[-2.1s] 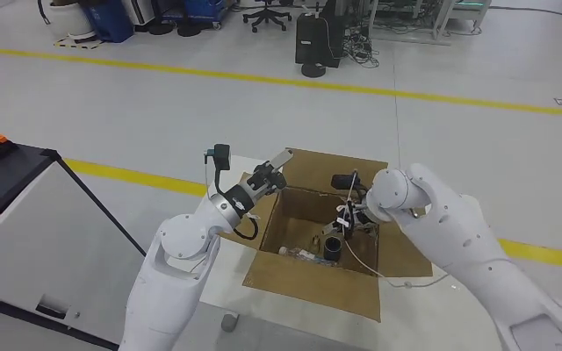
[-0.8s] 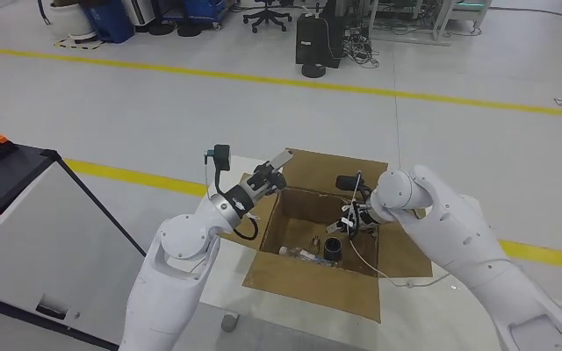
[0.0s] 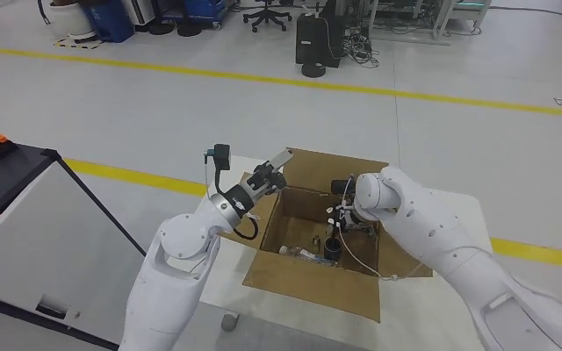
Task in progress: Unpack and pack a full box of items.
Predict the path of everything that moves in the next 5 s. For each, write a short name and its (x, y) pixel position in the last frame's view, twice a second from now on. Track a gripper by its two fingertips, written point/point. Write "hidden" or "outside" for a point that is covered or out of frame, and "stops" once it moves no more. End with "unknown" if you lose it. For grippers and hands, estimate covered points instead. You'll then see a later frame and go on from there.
open cardboard box: (325, 231) (325, 231) (329, 230) (332, 230) (333, 229) (334, 229) (334, 228) stops
clear plastic water bottle: (307, 257) (307, 257) (311, 257) (314, 256) (316, 255) (316, 255) stops
black cup: (333, 248) (333, 248) (336, 249) (338, 249) (339, 249) (339, 249) (337, 247) (337, 246) (339, 245) (342, 245) (348, 244)
right gripper: (328, 233)/(340, 235) (328, 237)/(340, 239) (331, 241)/(342, 244) (334, 245)/(344, 247) (334, 246)/(345, 248) (334, 245)/(344, 248) (331, 243)/(342, 247) (332, 242)/(341, 247) (335, 241)/(343, 247) (339, 241)/(345, 248) (345, 241)/(350, 246)

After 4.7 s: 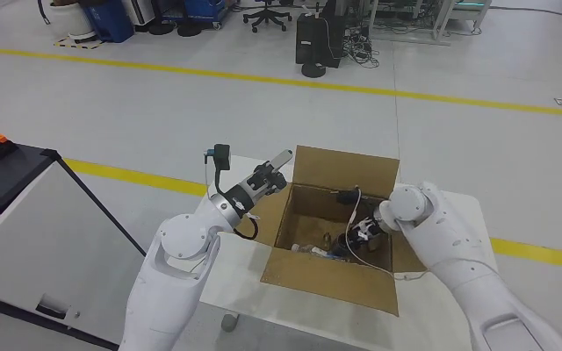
black cup: (342, 245) (352, 243) (361, 242) (368, 239) (381, 228) (378, 221) (404, 236) (429, 250) (429, 246) (445, 216) (453, 212)
black cylindrical can: (338, 249) (337, 243) (335, 236) (348, 227) stops
right gripper: (341, 240)/(346, 248) (348, 242)/(353, 244) (355, 243)/(360, 240) (359, 241)/(364, 236) (364, 232)/(376, 227) (352, 226)/(371, 222) (374, 240)/(396, 236) (395, 254)/(421, 250) (396, 251)/(421, 246) (445, 208)/(440, 219) (461, 200)/(449, 216)

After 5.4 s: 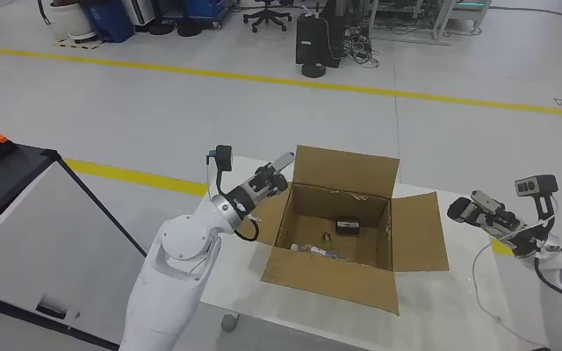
left gripper: (292, 154)/(291, 159) (328, 187)/(325, 190) (342, 200)/(339, 203) (340, 207)/(337, 210) (336, 219)/(333, 221) (326, 227)/(323, 226) (319, 234)/(316, 230) (320, 239)/(319, 233) (320, 245)/(322, 235) (318, 253)/(322, 240) (316, 256)/(320, 243)

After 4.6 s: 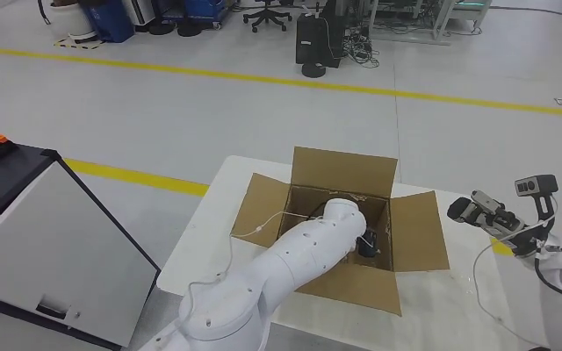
clear plastic water bottle: (320, 253) (320, 253) hidden hidden hidden hidden (321, 239) (325, 232) (336, 222) (343, 216) (344, 213)
left gripper: (317, 254)/(321, 240) (315, 256)/(320, 243) (316, 257)/(320, 245) (316, 257)/(319, 248) (316, 256)/(319, 247) (317, 251)/(320, 242) (319, 246)/(322, 236) (324, 238)/(326, 227) (332, 228)/(335, 217) (338, 222)/(341, 210) (339, 220)/(341, 207)

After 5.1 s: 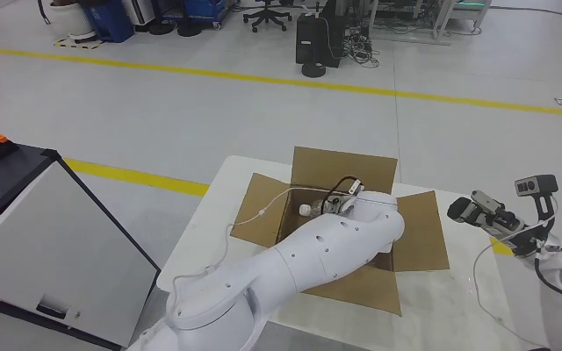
clear plastic water bottle: (343, 213) (338, 216) (328, 226) hidden hidden hidden hidden hidden hidden hidden hidden
left gripper: (339, 219)/(341, 207) (335, 222)/(335, 210) (328, 232)/(327, 220) (319, 241)/(314, 232) (319, 242)/(307, 232) (317, 241)/(302, 233) (316, 241)/(299, 233) (315, 243)/(299, 235) (314, 245)/(298, 236) (314, 244)/(299, 235) (315, 240)/(302, 230)

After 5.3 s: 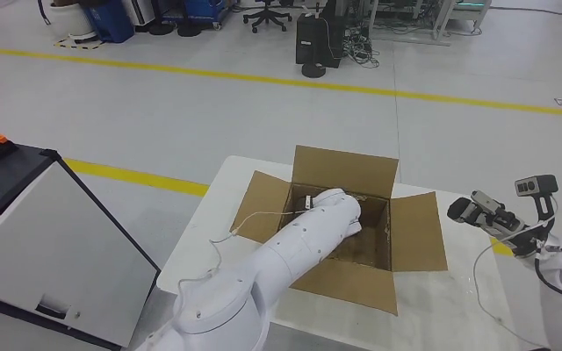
clear plastic water bottle: hidden hidden hidden hidden hidden hidden hidden hidden (316, 226) (332, 221) (335, 218)
left gripper: (316, 236)/(302, 226) (312, 238)/(295, 230) (309, 241)/(292, 235) (310, 243)/(292, 236) (310, 243)/(292, 236) (306, 244)/(292, 238) (304, 242)/(293, 237) (309, 237)/(298, 233) (322, 230)/(310, 225) (337, 226)/(325, 220) (340, 223)/(328, 217)

